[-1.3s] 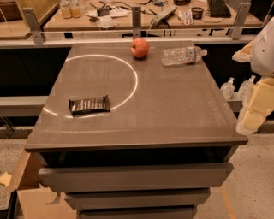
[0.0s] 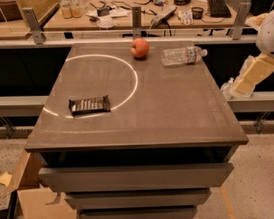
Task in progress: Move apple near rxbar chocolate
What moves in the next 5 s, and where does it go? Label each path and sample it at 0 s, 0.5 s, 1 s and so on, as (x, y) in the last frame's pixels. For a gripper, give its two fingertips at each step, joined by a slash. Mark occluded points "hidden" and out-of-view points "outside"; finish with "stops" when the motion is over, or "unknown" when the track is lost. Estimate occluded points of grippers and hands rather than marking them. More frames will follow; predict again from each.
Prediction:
robot gripper: (247, 21)/(233, 92) (241, 13)/(227, 84) (232, 9)/(218, 77) (221, 7)/(209, 71) (208, 6)/(199, 67) (195, 6)/(189, 63) (181, 5)/(179, 59) (166, 5)/(166, 57) (154, 9)/(155, 57) (150, 15)/(150, 60) (146, 20)/(144, 63)

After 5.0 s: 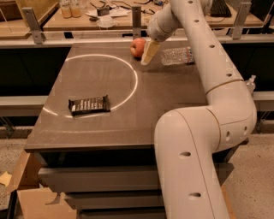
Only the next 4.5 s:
red apple: (140, 48) (139, 49) (138, 50) (138, 50) (139, 50) (142, 53) (148, 66) (137, 87) (134, 92) (135, 90)
robot gripper: (146, 20)/(144, 63) (140, 27)/(139, 60) (134, 34)/(134, 56) (130, 38)/(131, 53) (131, 39)/(131, 52) (132, 42)/(133, 50) (137, 33)/(139, 37) (145, 18)/(147, 23) (155, 10)/(157, 16) (161, 8)/(163, 13)

